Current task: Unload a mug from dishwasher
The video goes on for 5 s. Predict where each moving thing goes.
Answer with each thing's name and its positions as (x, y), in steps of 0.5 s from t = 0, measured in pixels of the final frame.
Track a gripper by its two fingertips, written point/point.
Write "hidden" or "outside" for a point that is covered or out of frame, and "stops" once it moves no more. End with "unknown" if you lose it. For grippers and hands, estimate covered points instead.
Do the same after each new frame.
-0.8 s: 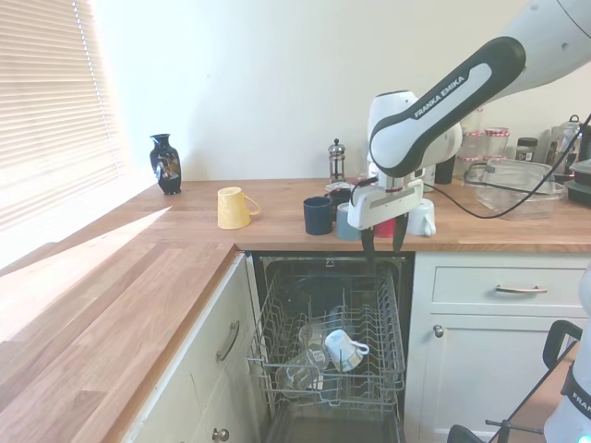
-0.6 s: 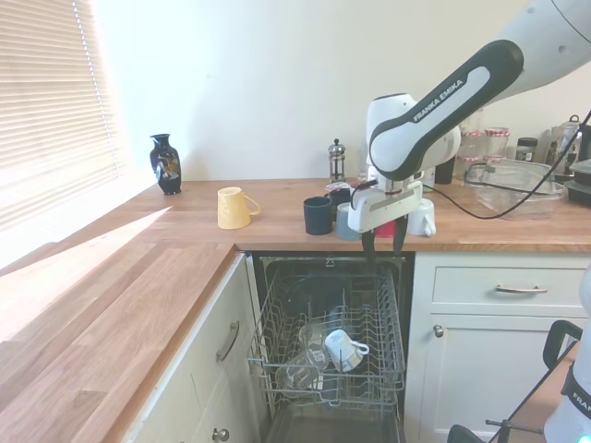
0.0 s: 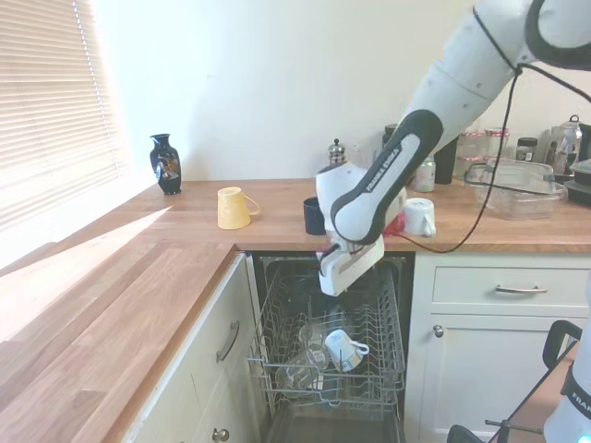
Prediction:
small white patterned mug: (344, 351) (344, 351) (344, 351) (343, 351) (338, 343) (336, 340) (335, 339) (334, 333) (331, 321) (326, 304) (319, 271)
gripper: (374, 297)/(355, 315) (361, 324)/(346, 346) (366, 340)/(353, 363) (366, 344)/(355, 367) (359, 342)/(349, 362) (353, 343)/(345, 354) (350, 349)/(349, 350) (350, 346)/(349, 347) (347, 332)/(346, 334) (343, 313)/(342, 315) (337, 278)/(336, 279)

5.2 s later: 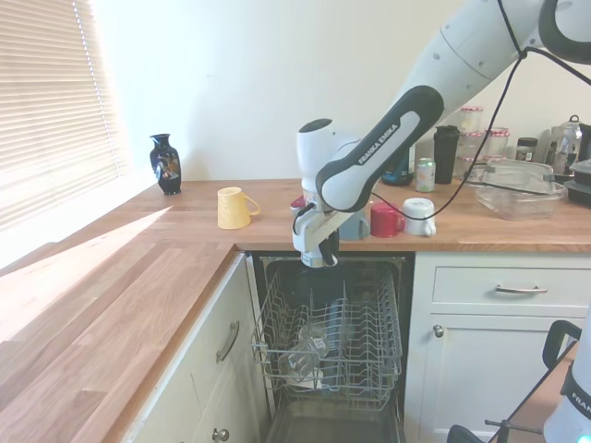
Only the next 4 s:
small white patterned mug: (316, 251) (304, 225) (288, 217) (283, 220) (282, 224) stops
gripper: (331, 261)/(330, 262) (318, 235)/(317, 236) (300, 225)/(299, 226) (295, 229)/(294, 230) (294, 233)/(293, 234) (294, 235)/(293, 236) (301, 235)/(293, 240) (296, 212)/(278, 222) (306, 205)/(283, 217)

